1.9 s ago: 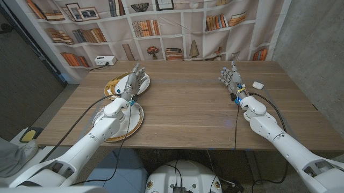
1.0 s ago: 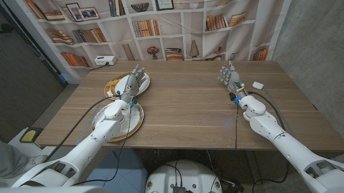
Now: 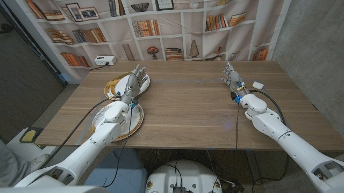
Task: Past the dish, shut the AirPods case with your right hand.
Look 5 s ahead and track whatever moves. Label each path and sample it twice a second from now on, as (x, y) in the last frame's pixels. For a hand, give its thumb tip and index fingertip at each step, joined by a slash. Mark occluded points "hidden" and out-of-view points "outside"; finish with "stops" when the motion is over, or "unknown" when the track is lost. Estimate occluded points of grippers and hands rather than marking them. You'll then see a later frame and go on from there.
left robot hand: (138, 65)/(145, 68) (142, 63)/(148, 66) (143, 64)/(149, 67) (144, 64)/(149, 68) (144, 65)/(150, 68) (144, 66)/(150, 69) (144, 67)/(151, 70) (146, 68)/(153, 70) (147, 69)/(154, 71) stops
right robot hand: (227, 62)/(226, 66) (229, 61)/(228, 66) (229, 60)/(230, 66) (228, 60)/(231, 65) (228, 60)/(231, 65) (228, 61)/(233, 65) (227, 62)/(236, 64) (227, 62)/(239, 63) (229, 62)/(242, 63) (230, 64)/(245, 64) (230, 65)/(247, 65)

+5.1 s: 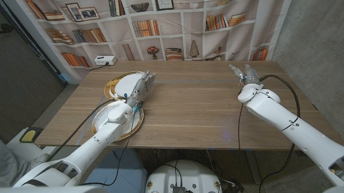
right robot hand: (230, 65)/(247, 65) (229, 66)/(248, 65) (229, 66)/(249, 64) (230, 66)/(251, 63) (232, 67)/(252, 64) (233, 70)/(253, 66) (234, 70)/(254, 67) (234, 71)/(254, 70) (235, 72)/(254, 72) (235, 72)/(255, 73) (238, 74)/(258, 75)

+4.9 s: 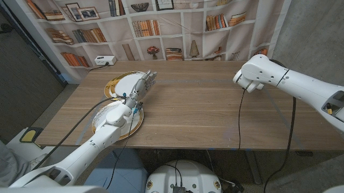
right robot hand: (238, 73)/(257, 75) (242, 75)/(262, 77) (245, 74)/(264, 75) (247, 73)/(266, 74) (248, 73)/(267, 74) (247, 73)/(267, 74) (247, 74)/(267, 75) stops

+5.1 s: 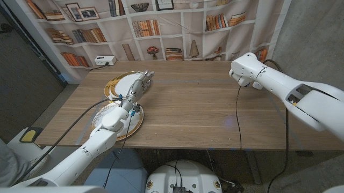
left robot hand: (147, 71)/(154, 72) (147, 71)/(154, 73) (147, 73)/(154, 74) (148, 73)/(155, 75) (149, 73)/(156, 75) (150, 73)/(157, 75) (152, 73)/(158, 74) (153, 72)/(158, 74) stops

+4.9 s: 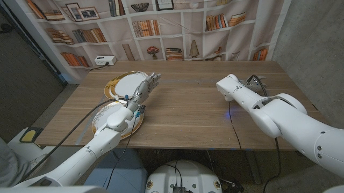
left robot hand: (154, 72)/(161, 75) (155, 73)/(162, 75) (157, 72)/(163, 74) (158, 71)/(164, 74) (159, 71)/(166, 73) (161, 71)/(167, 74) (163, 72)/(169, 74) (164, 72)/(170, 75) (166, 72)/(171, 75) (167, 72)/(173, 75) (169, 72)/(175, 75)
right robot hand: (246, 81)/(265, 78) (246, 81)/(265, 78) (247, 81)/(265, 78) (247, 82)/(265, 80) (248, 82)/(264, 81) (249, 83)/(264, 81) (249, 83)/(264, 81) (250, 83)/(266, 81) stops

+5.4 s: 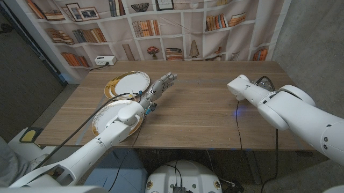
right robot hand: (253, 84)/(266, 82) (253, 84)/(266, 82) (253, 84)/(265, 82) (253, 84)/(265, 81) (254, 84)/(265, 81) (254, 83)/(266, 81) (253, 83)/(267, 79) (251, 81)/(266, 76) (248, 80)/(265, 74) (245, 79)/(263, 72) (245, 78)/(262, 71)

